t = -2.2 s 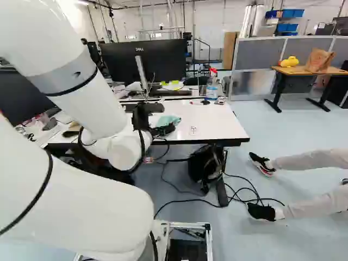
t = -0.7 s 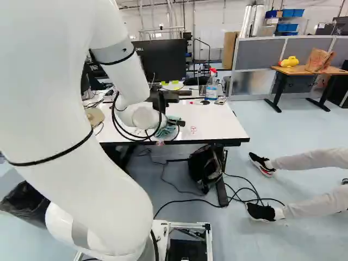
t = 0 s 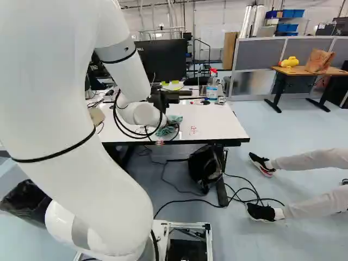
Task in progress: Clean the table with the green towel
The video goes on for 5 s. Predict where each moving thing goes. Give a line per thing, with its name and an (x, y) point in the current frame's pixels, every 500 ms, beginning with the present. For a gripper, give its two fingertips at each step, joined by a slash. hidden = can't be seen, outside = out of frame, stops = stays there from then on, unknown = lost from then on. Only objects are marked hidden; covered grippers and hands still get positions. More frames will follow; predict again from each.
green towel: (169, 125) (170, 125) (171, 121) (172, 117) (173, 114) (181, 113) (188, 113) (191, 115) (190, 121) (189, 126) (188, 130)
robot's right gripper: (167, 127)/(180, 129) (172, 127)/(175, 128) (172, 122)/(174, 123) (171, 117)/(174, 117) (173, 114)/(176, 114) (181, 114)/(184, 114) (190, 114)/(193, 114) (191, 116)/(194, 116) (190, 122)/(193, 122) (189, 127)/(192, 127) (187, 132)/(190, 133)

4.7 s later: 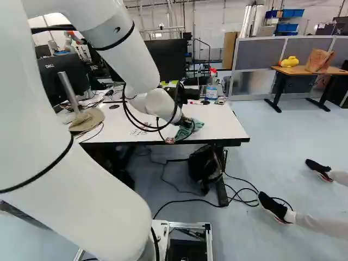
green towel: (189, 128) (188, 130) (189, 131) (194, 132) (203, 131) (206, 126) (208, 122) (205, 120) (198, 121) (195, 125) (193, 127)
robot's right gripper: (188, 129)/(191, 130) (187, 134)/(190, 135) (187, 135)/(190, 135) (196, 136)/(199, 137) (205, 134)/(208, 135) (209, 130)/(212, 131) (210, 125)/(213, 126) (204, 121)/(206, 122) (197, 123)/(199, 123) (193, 127)/(195, 128) (192, 132)/(195, 133)

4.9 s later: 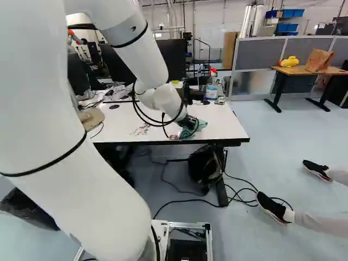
green towel: (192, 127) (195, 127) (197, 126) (197, 122) (192, 121) (187, 125) (188, 125) (188, 125) (189, 126) (180, 124) (171, 124)
robot's right gripper: (191, 131)/(194, 132) (198, 132)/(200, 133) (198, 128)/(200, 128) (197, 123)/(200, 123) (190, 122)/(193, 123) (186, 126)/(188, 126) (188, 130)/(190, 131) (193, 133)/(196, 134) (188, 126)/(191, 127) (180, 123)/(182, 124) (171, 124)/(174, 124)

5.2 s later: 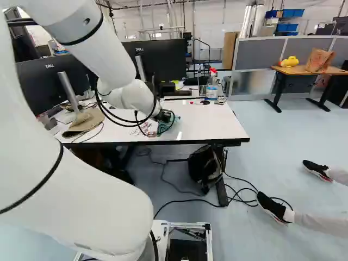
green towel: (167, 125) (162, 124) (160, 120) (154, 117) (146, 117) (139, 118) (139, 120) (139, 124) (140, 126) (141, 128) (141, 130)
robot's right gripper: (167, 124)/(170, 124) (163, 124)/(166, 125) (163, 122)/(165, 122) (155, 116)/(158, 116) (146, 116)/(149, 116) (138, 118)/(141, 117) (139, 119)/(142, 119) (140, 124)/(143, 123) (140, 124)/(143, 124) (140, 127)/(143, 127) (140, 130)/(143, 130)

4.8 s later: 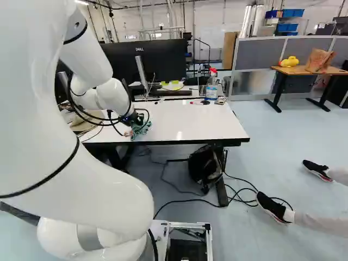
green towel: (141, 129) (141, 132) (140, 132) (140, 134) (141, 134) (145, 131) (151, 127) (152, 122) (147, 121) (140, 124) (135, 128)
robot's right gripper: (140, 129)/(143, 129) (140, 132)/(143, 131) (140, 133)/(143, 133) (141, 135)/(143, 134) (141, 135)/(144, 135) (147, 132)/(150, 131) (154, 127)/(156, 127) (153, 123)/(156, 123) (147, 123)/(149, 122) (139, 125)/(141, 125) (134, 129)/(136, 129)

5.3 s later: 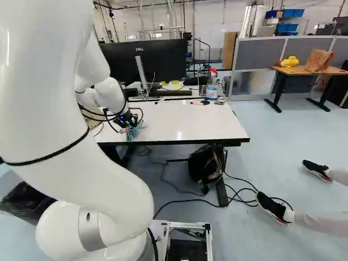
green towel: (134, 131) (139, 134) (146, 134) (152, 131) (154, 127) (150, 126) (144, 126) (137, 126) (134, 128) (137, 131) (141, 133)
robot's right gripper: (134, 132)/(137, 131) (141, 134)/(144, 134) (149, 134)/(152, 134) (156, 130)/(158, 130) (158, 126)/(160, 126) (152, 124)/(155, 124) (145, 124)/(147, 124) (136, 126)/(139, 126) (130, 131)/(133, 130) (133, 134)/(136, 133) (141, 134)/(144, 134)

